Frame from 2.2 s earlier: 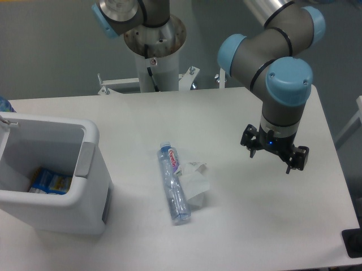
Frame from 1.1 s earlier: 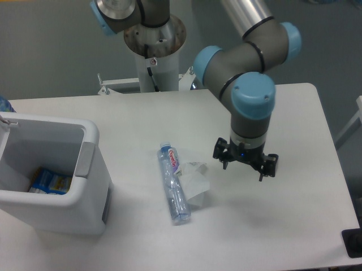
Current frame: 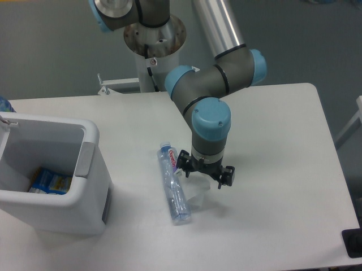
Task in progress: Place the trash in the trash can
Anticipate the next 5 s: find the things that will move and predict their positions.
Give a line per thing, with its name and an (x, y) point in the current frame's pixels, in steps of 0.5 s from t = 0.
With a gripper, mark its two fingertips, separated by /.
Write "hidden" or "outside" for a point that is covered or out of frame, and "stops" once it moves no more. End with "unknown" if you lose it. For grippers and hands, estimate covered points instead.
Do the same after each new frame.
crumpled white wrapper: (194, 182) (194, 182) (196, 183) (202, 185) (203, 185) (207, 195) (205, 210) (173, 199) (107, 175) (59, 164) (52, 172)
gripper: (220, 186)/(190, 176) (214, 188)/(185, 178) (205, 188)/(181, 180) (195, 186)/(190, 185) (197, 185)/(193, 184) (202, 192)/(202, 192) (199, 207)/(199, 207) (176, 189)/(176, 189) (96, 158)/(96, 158) (35, 145)/(35, 145) (49, 152)/(2, 135)

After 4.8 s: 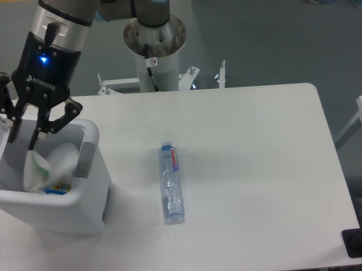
crumpled white wrapper: (50, 168) (55, 177) stops
clear plastic water bottle: (171, 183) (171, 183) (171, 183) (171, 183) (171, 183) (171, 183) (171, 183) (171, 183) (171, 183) (173, 182) (178, 177)
gripper: (34, 147)/(9, 138) (92, 173)/(43, 158) (200, 194)/(157, 188) (226, 206)/(190, 205) (222, 202)/(188, 204) (212, 203)/(179, 205) (194, 211)/(162, 211) (194, 210)/(163, 210) (196, 214)/(166, 213) (192, 213)/(169, 213) (186, 214)/(169, 213)

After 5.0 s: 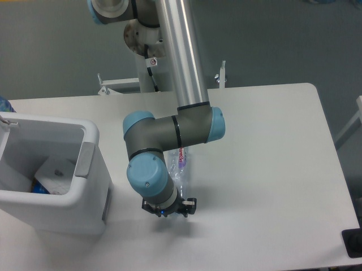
clear plastic water bottle: (178, 177) (179, 177) (183, 184) (179, 187) (162, 182) (120, 176) (71, 169) (37, 173) (29, 183) (62, 161) (67, 170)
gripper: (186, 214)/(169, 213) (183, 214)/(170, 214) (198, 221)/(183, 222) (203, 226)/(185, 227) (191, 216)/(170, 217) (167, 193)/(141, 190) (99, 188)/(70, 180) (44, 196)/(15, 186) (27, 215)/outside (35, 211)/outside (52, 203)/outside

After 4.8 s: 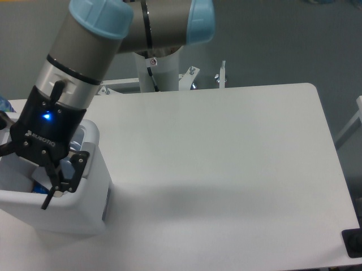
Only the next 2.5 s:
clear plastic water bottle: (68, 162) (64, 187) stops
gripper: (42, 205)/outside (110, 207)/(54, 187) (201, 205)/(149, 195) (239, 204)/(193, 197) (273, 191)/(232, 185) (276, 177)/(239, 167)

